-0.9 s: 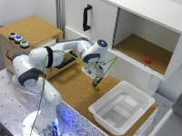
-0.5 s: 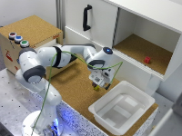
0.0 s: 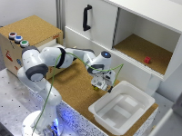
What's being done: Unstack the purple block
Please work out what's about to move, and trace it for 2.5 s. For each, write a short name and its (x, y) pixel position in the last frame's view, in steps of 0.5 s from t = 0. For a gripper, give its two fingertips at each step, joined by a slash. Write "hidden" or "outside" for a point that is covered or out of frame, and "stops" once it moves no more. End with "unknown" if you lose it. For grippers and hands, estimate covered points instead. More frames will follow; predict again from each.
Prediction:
gripper: (106, 85)/(96, 80) (108, 86)/(99, 82) (108, 85)/(103, 83) (104, 83)/(104, 83) (101, 81)/(101, 81) (101, 81)/(101, 81)

